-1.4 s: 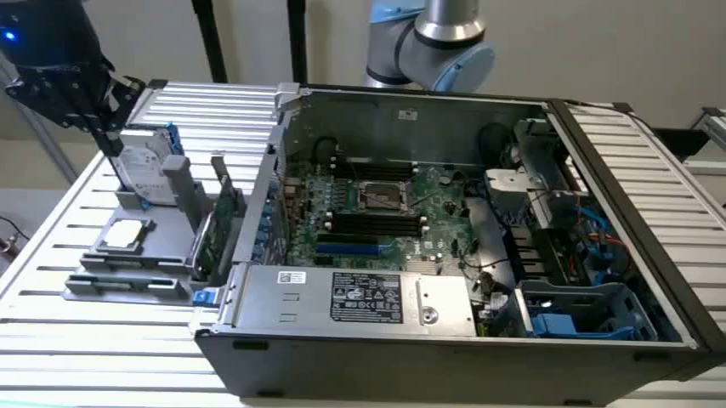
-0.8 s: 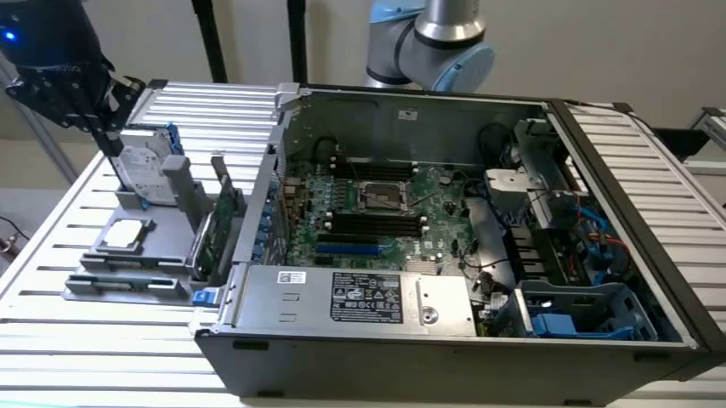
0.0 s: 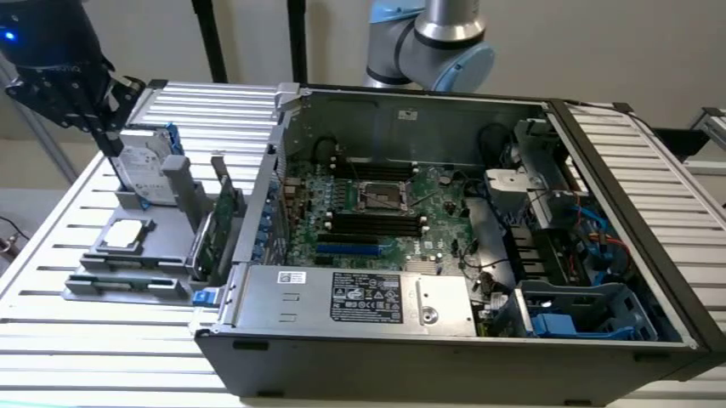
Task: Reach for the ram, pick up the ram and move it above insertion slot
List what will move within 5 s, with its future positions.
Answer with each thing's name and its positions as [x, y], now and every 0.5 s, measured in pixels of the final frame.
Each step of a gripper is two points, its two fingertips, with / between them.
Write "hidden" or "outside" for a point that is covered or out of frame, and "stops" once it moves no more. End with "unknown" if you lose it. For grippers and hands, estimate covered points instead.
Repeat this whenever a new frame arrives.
gripper: [117, 152]/[116, 152] [112, 160]/[111, 160] [103, 174]/[102, 174] [94, 187]/[94, 187] [91, 194]/[90, 194] stops

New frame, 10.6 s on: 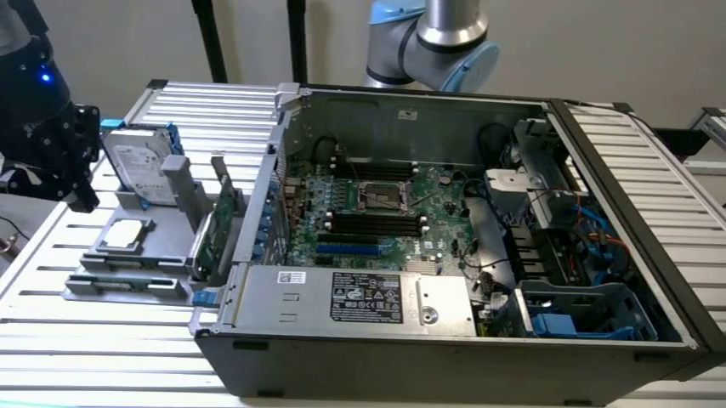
gripper: [89, 208]/[88, 209] [94, 202]/[83, 216] [99, 205]/[85, 223] [102, 211]/[88, 229] [105, 218]/[91, 236] [107, 226]/[93, 244] [108, 234]/[95, 252] [110, 240]/[98, 259] [113, 245]/[101, 264] [116, 250]/[105, 268] [119, 255]/[108, 273]

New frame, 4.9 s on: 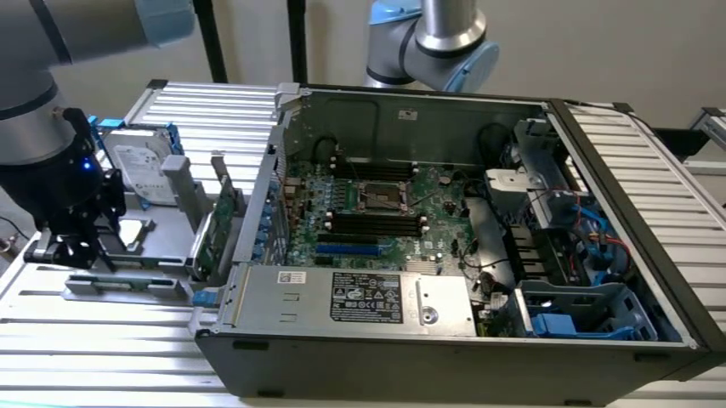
gripper: [118, 254]/[108, 272] [121, 258]/[111, 277] [124, 263]/[114, 281] [126, 267]/[117, 285] [129, 271]/[120, 289] [132, 274]/[123, 293] [134, 278]/[126, 296] stops

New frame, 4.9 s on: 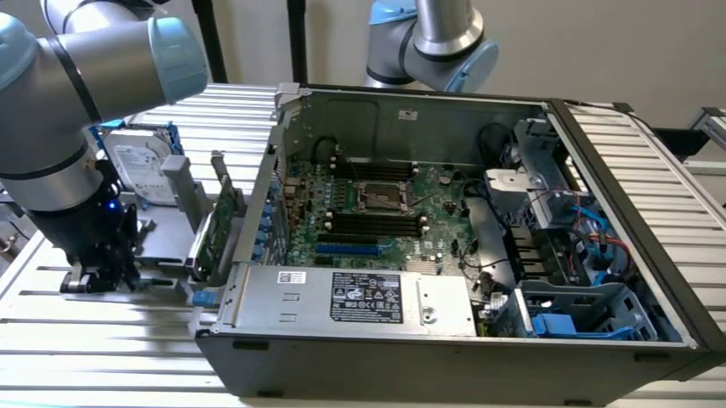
green RAM stick: [124, 284] [124, 284] [124, 284] [122, 280] [119, 273] [115, 263] [113, 252] [110, 242] [108, 231] [112, 219] [118, 206]
gripper: [133, 280]/[126, 295] [130, 286]/[129, 289] [130, 286]/[129, 288] [128, 283]/[127, 285] [123, 276]/[121, 278] [115, 266]/[114, 268] [109, 255]/[108, 257] [108, 244]/[107, 246] [114, 232]/[112, 234] [121, 219]/[119, 222] [130, 205]/[129, 208]

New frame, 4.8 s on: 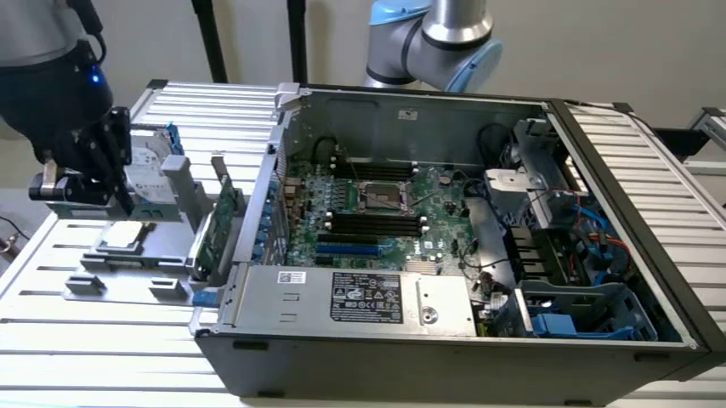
green RAM stick: [115, 211] [123, 198] [135, 187] [156, 178] [179, 175] [201, 173] [226, 172] [251, 171] [273, 169] [296, 168] [316, 164]
gripper: [126, 211]/[125, 214] [136, 196]/[135, 199] [150, 183]/[149, 186] [171, 176]/[170, 179] [194, 173]/[193, 175] [217, 172]/[217, 174] [242, 171]/[241, 173] [265, 170]/[265, 172] [289, 169]/[288, 171] [312, 168]/[312, 170] [329, 163]/[329, 165]

